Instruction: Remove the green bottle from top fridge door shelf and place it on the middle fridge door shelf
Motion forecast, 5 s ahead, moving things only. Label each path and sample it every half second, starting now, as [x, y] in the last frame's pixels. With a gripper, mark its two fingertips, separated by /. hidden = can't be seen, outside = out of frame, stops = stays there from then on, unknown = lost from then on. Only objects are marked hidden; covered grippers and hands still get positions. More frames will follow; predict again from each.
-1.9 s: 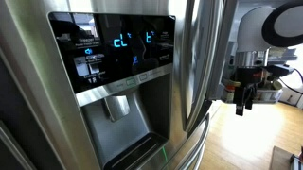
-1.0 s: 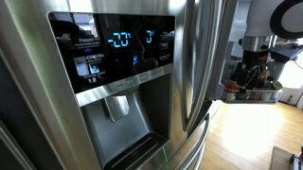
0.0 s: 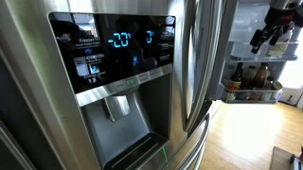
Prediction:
gripper: [270, 45]/[254, 53] outside/[286, 14] outside/[288, 10] outside outside outside outside outside outside outside outside

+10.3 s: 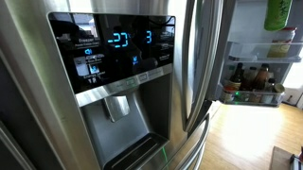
green bottle: [278, 8] [266, 15] [265, 17] [266, 20] [266, 25] [263, 31] [261, 35] [259, 38] [257, 39] stops
gripper: outside [275, 1]/[267, 11] [273, 3]/[265, 13] [278, 8]/[269, 15] [278, 14]/[267, 20] [276, 24]/[264, 28] [274, 29]/[261, 31] [271, 32]/[258, 31] [271, 31]/[257, 30] [270, 32]/[256, 31] [274, 31]/[252, 29]

